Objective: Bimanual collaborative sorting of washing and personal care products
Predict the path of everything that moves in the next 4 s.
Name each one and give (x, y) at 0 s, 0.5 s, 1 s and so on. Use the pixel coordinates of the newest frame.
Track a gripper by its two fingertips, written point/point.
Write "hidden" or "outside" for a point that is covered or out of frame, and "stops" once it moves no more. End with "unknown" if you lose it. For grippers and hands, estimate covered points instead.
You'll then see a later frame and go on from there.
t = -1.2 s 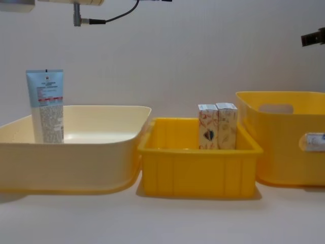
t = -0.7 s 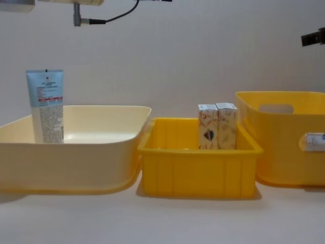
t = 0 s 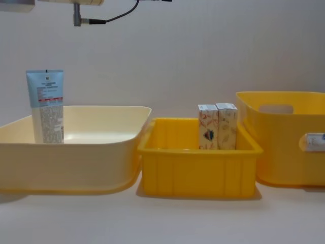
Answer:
left gripper: outside outside outside (196, 4)/(167, 2) (189, 33)/(159, 29) (181, 61)/(149, 54) (172, 84)/(137, 73) (162, 101)/(124, 86) (152, 113)/(111, 97)
right gripper: outside outside outside outside outside outside (288, 115)/(324, 114) (281, 117)/(324, 115) (281, 116)/(324, 114)

